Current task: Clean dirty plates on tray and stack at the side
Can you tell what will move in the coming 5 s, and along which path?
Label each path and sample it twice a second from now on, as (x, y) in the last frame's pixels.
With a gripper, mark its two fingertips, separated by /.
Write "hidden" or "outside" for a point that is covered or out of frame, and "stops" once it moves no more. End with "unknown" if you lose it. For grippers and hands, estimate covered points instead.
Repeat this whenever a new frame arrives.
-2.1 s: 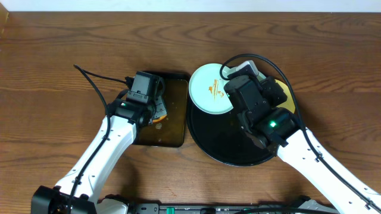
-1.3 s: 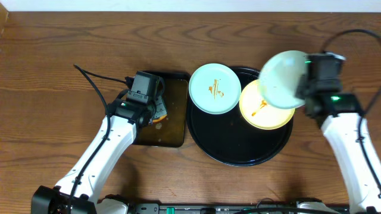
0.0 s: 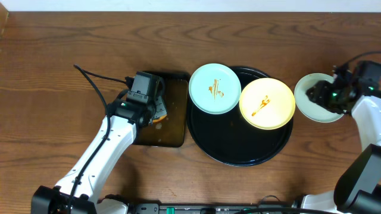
yellow plate: (267, 103) (267, 103) (263, 102) (244, 120) (232, 135) stops
light blue plate: (215, 89) (215, 89) (213, 89) (213, 89) (215, 87) (217, 83) (217, 83) (217, 83) (218, 83) stops
orange and green sponge: (158, 112) (158, 112) (158, 112) (164, 109) (198, 110) (230, 123) (236, 130) (223, 137) (211, 130) (202, 114) (173, 109)
robot's left gripper: (155, 104)/(157, 103) (155, 104)/(157, 103) (155, 104)/(157, 103) (162, 102)/(163, 101) (200, 108)/(201, 108) (232, 119)/(233, 120) (235, 129)/(236, 129) (225, 137)/(226, 137) (210, 123)/(211, 123) (201, 111)/(202, 111) (169, 103)/(170, 103)
robot's right gripper: (307, 92)/(317, 97) (287, 102)/(295, 104) (288, 106)/(288, 106) (270, 123)/(270, 123) (255, 137)/(255, 137) stops

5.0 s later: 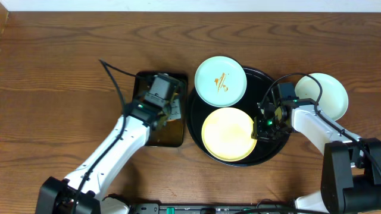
yellow plate: (229, 134) (228, 130) (231, 117) (253, 102) (266, 92) (276, 88) (289, 88) (303, 88) (311, 91) (319, 95) (321, 97)
robot's right gripper: (253, 136)/(255, 136) (252, 133)/(252, 133) (257, 116)/(257, 116) (287, 92)/(287, 92) (290, 82)/(290, 82) (295, 78)/(295, 78) (296, 80)/(296, 80) (330, 90)/(330, 90) (352, 100)/(357, 103) (307, 86)/(318, 90) (263, 68)/(277, 68)

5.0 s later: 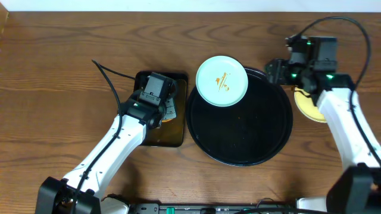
light blue plate: (222, 81) (222, 81) (222, 87) (225, 104) (229, 115) (227, 117) stops
orange and green sponge: (167, 110) (167, 110) (167, 110) (176, 103) (205, 99) (230, 111) (239, 114) (236, 118) (220, 110) (226, 97) (227, 104)
robot's left gripper: (165, 104)/(167, 104) (165, 104)/(167, 104) (165, 104)/(167, 104) (173, 97)/(174, 97) (209, 98)/(210, 98) (231, 113)/(232, 113) (236, 113)/(237, 113) (232, 117)/(233, 117) (214, 111)/(215, 111) (224, 98)/(225, 98) (238, 107)/(239, 107)
robot's right gripper: (263, 68)/(277, 68) (245, 78)/(254, 79) (245, 91)/(245, 91) (255, 113)/(255, 113) (252, 119)/(252, 119) stops

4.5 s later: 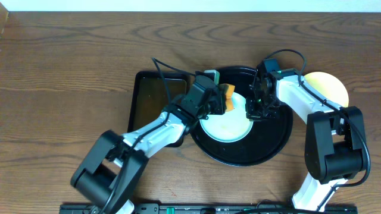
light blue plate: (226, 117) (226, 117) (226, 118) (226, 119) (226, 119) (226, 119) (222, 116) (215, 112) (222, 102) (236, 90) (251, 96)
orange and green sponge: (226, 97) (227, 104) (228, 110) (219, 119) (200, 113) (186, 110) (169, 108) (168, 109) stops
robot's left gripper: (224, 98)/(225, 98) (238, 107)/(239, 107) (229, 107)/(230, 107) (216, 119)/(216, 118) (205, 109)/(206, 109) (194, 106)/(195, 106) (168, 102)/(169, 101) (167, 103)/(168, 103) (167, 104)/(168, 104) (164, 102)/(165, 102) (164, 100)/(165, 100)
robot's right gripper: (252, 119)/(252, 119) (252, 120)/(252, 120) (252, 120)/(252, 120) (251, 120)/(251, 120) (250, 120)/(250, 120) (251, 120)/(251, 120) (246, 116)/(246, 116) (239, 112)/(239, 112) (238, 105)/(238, 105) (265, 87)/(265, 87) (281, 89)/(281, 89)

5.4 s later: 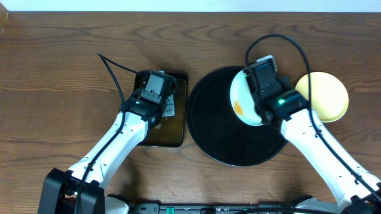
light blue plate: (252, 96) (250, 85) (256, 83) (262, 82) (298, 81) (319, 87) (321, 93) (321, 95) stops
orange and green sponge: (166, 107) (166, 107) (166, 107) (166, 107) (166, 107) (166, 107) (164, 107) (161, 108) (158, 109) (159, 110) (164, 108)
robot's right gripper: (276, 86)/(276, 86) (271, 78)/(271, 78) (273, 77)/(273, 77) (285, 78)/(285, 78) (335, 84)/(335, 84) (353, 100)/(353, 100) (323, 99)/(331, 105) (292, 100)/(301, 104) (286, 100)/(295, 104) stops

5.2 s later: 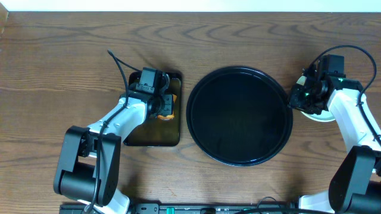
robot's left gripper: (167, 102)/(168, 102) (157, 97)/(170, 98) (146, 96)/(165, 97) (127, 123)/(149, 120) (120, 124)/(144, 122) (118, 128)/(141, 126) stops
robot's right gripper: (286, 101)/(295, 104) (285, 101)/(295, 104) (268, 100)/(282, 102) (266, 103)/(294, 105) (271, 109)/(301, 108) (278, 114)/(311, 113) (278, 114)/(311, 114) (283, 116)/(318, 116) (286, 114)/(321, 113) (281, 119)/(314, 117) (277, 122)/(309, 121)

